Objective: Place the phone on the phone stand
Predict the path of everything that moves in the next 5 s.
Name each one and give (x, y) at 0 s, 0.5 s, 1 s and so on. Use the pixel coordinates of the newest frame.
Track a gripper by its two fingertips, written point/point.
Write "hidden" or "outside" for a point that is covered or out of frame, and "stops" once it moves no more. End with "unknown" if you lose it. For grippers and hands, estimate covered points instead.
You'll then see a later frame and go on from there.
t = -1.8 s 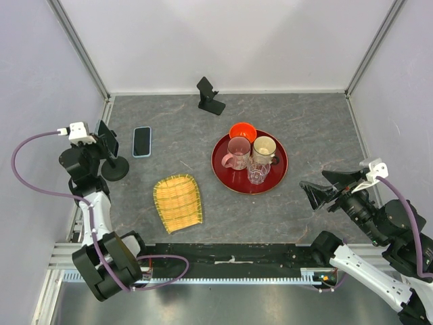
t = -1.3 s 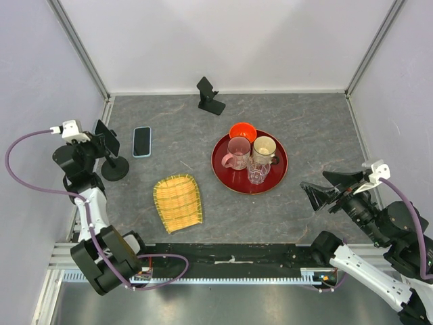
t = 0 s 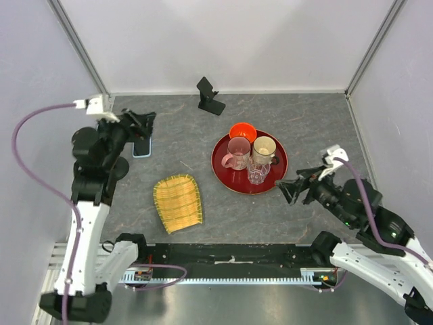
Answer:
black folding phone stand: (210, 97) (210, 97) (210, 97) (210, 97) (210, 96) (200, 102) (173, 147) (146, 179) (130, 199) (133, 199) (134, 199)
robot's left gripper: (137, 113)/(155, 112) (184, 115)/(199, 114) (199, 94)/(207, 93) (200, 90)/(205, 89) (206, 88)/(206, 88) (198, 93)/(198, 93) (168, 135)/(168, 135) (130, 175)/(130, 175) (128, 187)/(128, 187) (114, 196)/(128, 178) (106, 180)/(128, 165)
robot's right gripper: (276, 180)/(296, 171) (258, 176)/(277, 167) (265, 172)/(284, 164) (266, 171)/(286, 163) (267, 171)/(287, 164) (272, 175)/(291, 167) (274, 180)/(293, 169) (272, 183)/(291, 170) (275, 185)/(292, 170) stops

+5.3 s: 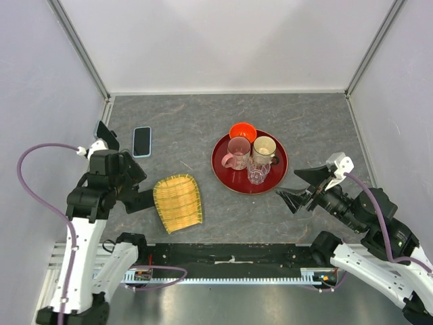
black folding phone stand: (134, 199) (134, 199) (134, 199) (134, 199) (134, 199) (134, 199) (134, 199) (127, 199) (111, 200) (107, 195) (103, 191)
robot's left gripper: (118, 186)/(140, 171) (110, 190)/(124, 175) (111, 193)/(121, 178) (116, 206)/(121, 181) (127, 199)/(126, 175) (124, 199)/(121, 177) (121, 202)/(118, 182) (117, 202)/(115, 186) (99, 200)/(102, 183) (88, 193)/(92, 177) (86, 190)/(91, 173)
robot's right gripper: (275, 187)/(292, 171) (278, 190)/(295, 172) (280, 192)/(296, 172) (280, 192)/(296, 172) (283, 191)/(300, 172) (284, 191)/(301, 171) (285, 190)/(303, 171) (285, 190)/(303, 171) (286, 189)/(304, 170) stops

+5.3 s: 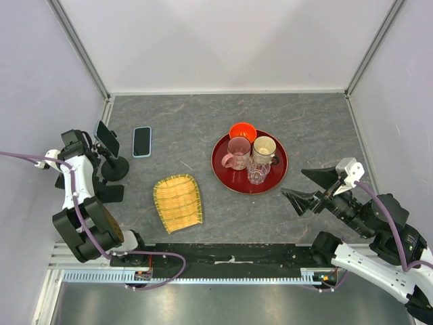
phone in light blue case: (142, 142) (142, 142) (142, 142) (142, 142) (142, 142) (142, 142) (143, 142) (152, 146) (172, 135) (182, 128) (191, 133)
robot's left gripper: (84, 193)/(91, 173) (83, 190)/(91, 167) (137, 146)/(152, 135) (152, 132)/(173, 132) (135, 131)/(155, 131) (132, 137)/(151, 136) (137, 140)/(151, 138) (147, 148)/(160, 143) (166, 133)/(177, 125) (176, 124)/(188, 121) (184, 126)/(198, 128)
robot's right gripper: (282, 187)/(300, 170) (280, 187)/(298, 170) (277, 183)/(295, 167) (277, 177)/(297, 163) (273, 176)/(293, 162) (272, 176)/(292, 162) (272, 176)/(292, 162) (242, 171)/(262, 161) (205, 148)/(225, 144) (204, 89)/(221, 90) (208, 111)/(223, 110)

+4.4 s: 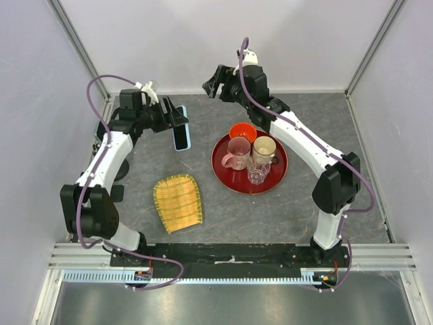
phone in light blue case: (181, 128) (190, 133) (195, 136) (197, 137) (204, 135) (229, 120) (232, 115) (228, 120) (223, 125) (219, 129) (218, 135)
robot's left gripper: (175, 124)/(187, 120) (184, 126)/(198, 127) (191, 128)/(205, 133) (193, 127)/(207, 134) (196, 130)/(210, 138) (194, 113)/(200, 117) (209, 123)/(207, 124) (212, 126)/(211, 127) (206, 123)/(206, 123) (203, 127)/(203, 127) (203, 132)/(203, 132)
robot's right gripper: (205, 86)/(222, 88) (206, 111)/(223, 110) (205, 112)/(216, 111) (200, 125)/(207, 124) (207, 130)/(208, 130) (242, 114)/(243, 113) (247, 110)/(247, 110) (239, 119)/(240, 119) (224, 109)/(233, 104) (222, 129)/(228, 117) (226, 135)/(227, 133)

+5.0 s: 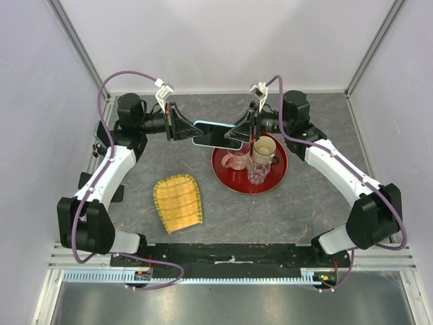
phone in light blue case: (218, 135) (215, 133) (214, 126) (209, 126) (206, 127) (191, 145) (127, 171) hidden hidden hidden (85, 167)
robot's left gripper: (203, 132)/(203, 132) (202, 124)/(202, 129) (198, 119)/(199, 122) (196, 118)/(196, 121) (194, 120)/(194, 120) (180, 138)/(180, 139) (125, 170)/(126, 170) (108, 172)/(108, 172) (93, 161)/(94, 161) (93, 163)/(94, 163) (90, 162)/(90, 162)
robot's right gripper: (226, 135)/(227, 132) (224, 132)/(224, 131) (223, 126)/(223, 125) (218, 126)/(218, 125) (216, 127)/(217, 123) (231, 118)/(239, 110) (224, 129)/(233, 117) (215, 143)/(226, 124) (220, 146)/(229, 124) (219, 149)/(227, 127) (217, 154)/(225, 129)

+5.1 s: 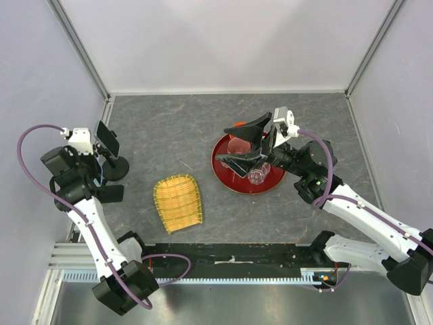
black folding phone stand: (100, 188) (100, 188) (100, 188) (94, 189) (92, 190) stops
phone in light blue case: (85, 167) (88, 173) (88, 174) (79, 175) (77, 175) (76, 176) (74, 177) (70, 179) stops
robot's left gripper: (90, 163)/(90, 163) (93, 168)/(94, 168) (93, 169)/(94, 169) (84, 170)/(86, 169) (84, 170)/(86, 170) (70, 174)/(87, 171) (60, 175)/(79, 172) (54, 175)/(74, 171) (58, 177)/(74, 168) (72, 188)/(84, 172) (74, 194)/(85, 178)
robot's right gripper: (217, 154)/(225, 130) (216, 156)/(224, 131) (216, 157)/(224, 132) (216, 157)/(224, 132) (214, 157)/(222, 132) (214, 159)/(221, 133) (213, 160)/(220, 135) stops

